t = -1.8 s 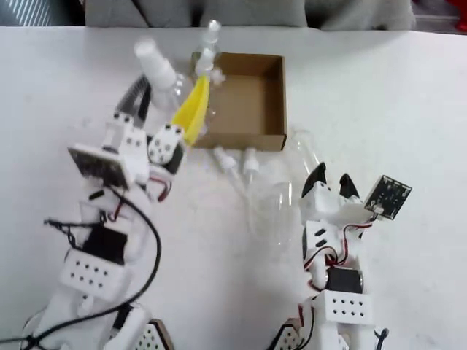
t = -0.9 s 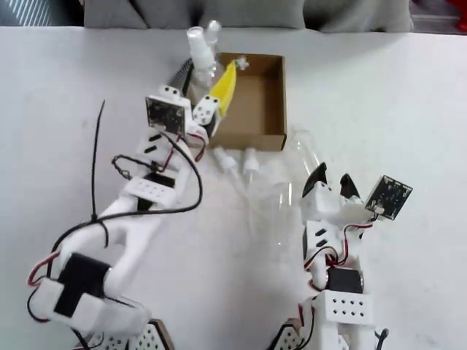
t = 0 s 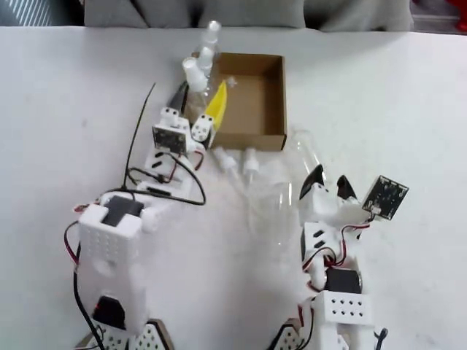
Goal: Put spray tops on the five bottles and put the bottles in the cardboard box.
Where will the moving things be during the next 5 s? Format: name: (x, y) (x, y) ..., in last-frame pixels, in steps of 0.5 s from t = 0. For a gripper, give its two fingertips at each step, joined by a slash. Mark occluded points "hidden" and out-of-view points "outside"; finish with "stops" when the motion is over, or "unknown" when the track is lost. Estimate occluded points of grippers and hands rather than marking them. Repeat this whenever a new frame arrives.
clear bottle with white spray top: (197, 95) (198, 96) (204, 110) (203, 111) (205, 111) (204, 108) (203, 105) stops
left gripper: (186, 81)/(225, 81) (188, 82)/(225, 83) (197, 92)/(228, 99) (194, 93)/(230, 101) (195, 100)/(239, 117) (191, 104)/(238, 123) (187, 108)/(238, 128) (179, 128)/(232, 146) (167, 159)/(223, 174) (147, 191)/(161, 192) (144, 205)/(157, 205)
right gripper: (321, 165)/(344, 175) (321, 165)/(344, 175) (321, 165)/(344, 175) (321, 165)/(344, 175) (316, 166)/(339, 174) (316, 166)/(339, 174) (316, 166)/(339, 174) (316, 166)/(339, 174) (316, 166)/(339, 174) (316, 166)/(339, 174) (309, 186)/(333, 186)

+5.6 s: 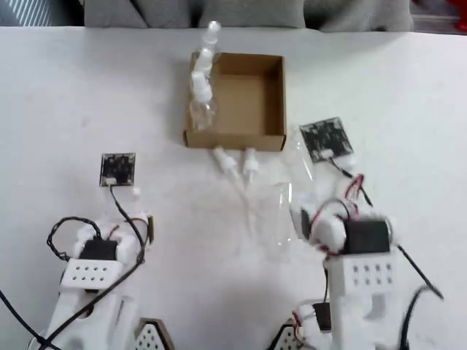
clear plastic bottle: (279, 220) (279, 220) (285, 219) (314, 226) (337, 232) (339, 233) (339, 237) (338, 241) (336, 243) (334, 244) (330, 240)
right gripper: (301, 210)/(325, 201) (269, 212)/(298, 205) (266, 217)/(300, 209) (304, 235)/(323, 214) (334, 252)/(341, 217) (335, 260)/(341, 217) (344, 251)/(351, 217) (367, 232)/(387, 212) (372, 242)/(397, 233) (371, 261)/(400, 261) (368, 249)/(395, 252)

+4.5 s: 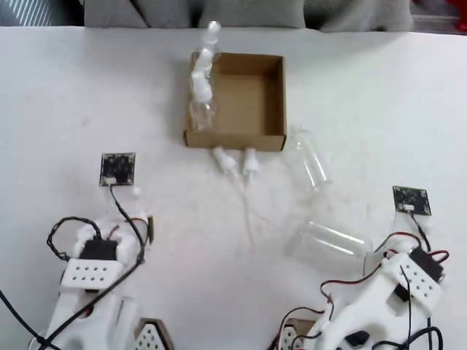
clear plastic bottle: (334, 244) (330, 240) (326, 235) (330, 240) (327, 234) (323, 232) (320, 231) (314, 226) (312, 227) stops
right gripper: (371, 261)/(400, 261) (368, 249)/(395, 252) (364, 238)/(390, 242) (369, 245)/(395, 252) (359, 243)/(384, 249) (352, 235)/(378, 240) (354, 217)/(379, 225) (337, 202)/(362, 209) (323, 200)/(348, 204) (314, 203)/(341, 205) (309, 215)/(340, 215)

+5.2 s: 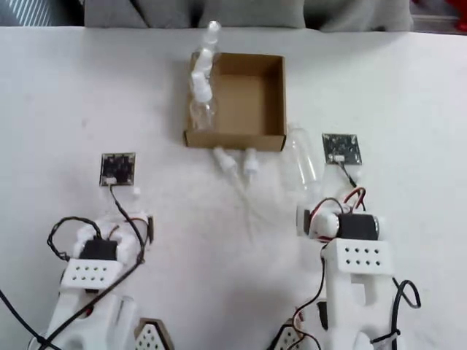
clear plastic bottle: (312, 230) (314, 230) (315, 230) (317, 230) (320, 230) (331, 223) (354, 199) (381, 153) (355, 143) (343, 142) (343, 150)
left gripper: (140, 221)/(151, 221) (140, 221)/(151, 221) (140, 221)/(151, 221) (140, 221)/(151, 221) (140, 221)/(151, 221) (140, 221)/(151, 221) (140, 221)/(151, 221) (140, 221)/(151, 221) (140, 221)/(151, 221) (140, 221)/(151, 221) (160, 207)/(170, 207)
right gripper: (306, 220)/(339, 220) (305, 227)/(338, 226) (304, 221)/(337, 220) (302, 220)/(336, 218) (303, 218)/(336, 216) (313, 201)/(346, 200) (336, 181)/(374, 186) (365, 134)/(402, 141) (339, 123)/(375, 126) (326, 122)/(360, 124) (327, 133)/(359, 135)

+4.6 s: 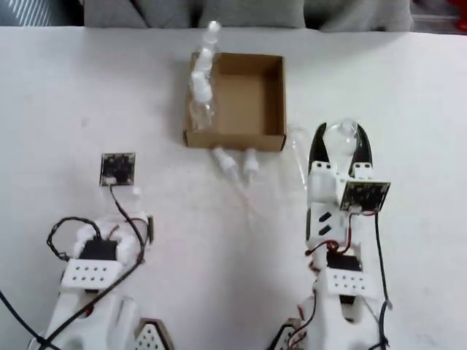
clear plastic bottle: (341, 141) (343, 152) (344, 160) stops
white spray top with tube: (233, 174) (233, 174) (233, 174) (233, 174) (233, 174) (233, 174) (233, 175) (228, 181) (215, 196) (212, 199) (212, 199)
left gripper: (140, 221)/(151, 221) (164, 204)/(175, 204) (192, 188)/(206, 188) (216, 176)/(238, 174) (219, 165)/(239, 158) (220, 161)/(240, 155) (220, 162)/(242, 156) (220, 165)/(237, 161) (216, 176)/(235, 180) (215, 184)/(239, 188) (215, 183)/(240, 186)
right gripper: (325, 122)/(358, 124) (327, 135)/(360, 138) (329, 145)/(360, 149) stops

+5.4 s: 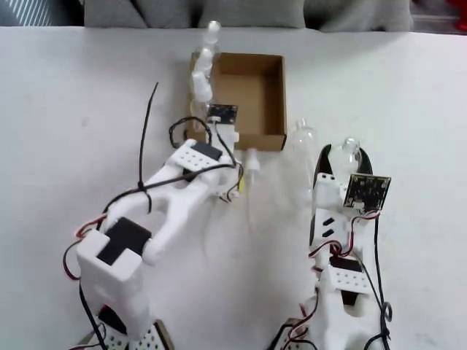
clear plastic bottle: (345, 159) (342, 158) (282, 136) (270, 147) (258, 159) (253, 164) stops
white spray top with tube: (214, 197) (180, 192) (154, 192) (173, 131) (191, 70) (239, 47) (266, 71) (266, 95) (261, 127) (253, 144) (252, 147)
left gripper: (218, 181)/(238, 184) (185, 176)/(201, 174) (158, 176)/(177, 174) (166, 112)/(194, 109) (174, 48)/(211, 45) (225, 23)/(264, 26) (259, 48)/(290, 59) (260, 76)/(288, 87) (254, 114)/(280, 123) (245, 135)/(271, 144) (243, 138)/(268, 147)
right gripper: (330, 144)/(361, 148) (327, 144)/(358, 147) (263, 122)/(295, 114) (250, 136)/(281, 128) (237, 151)/(268, 141) (231, 157)/(262, 147) stops

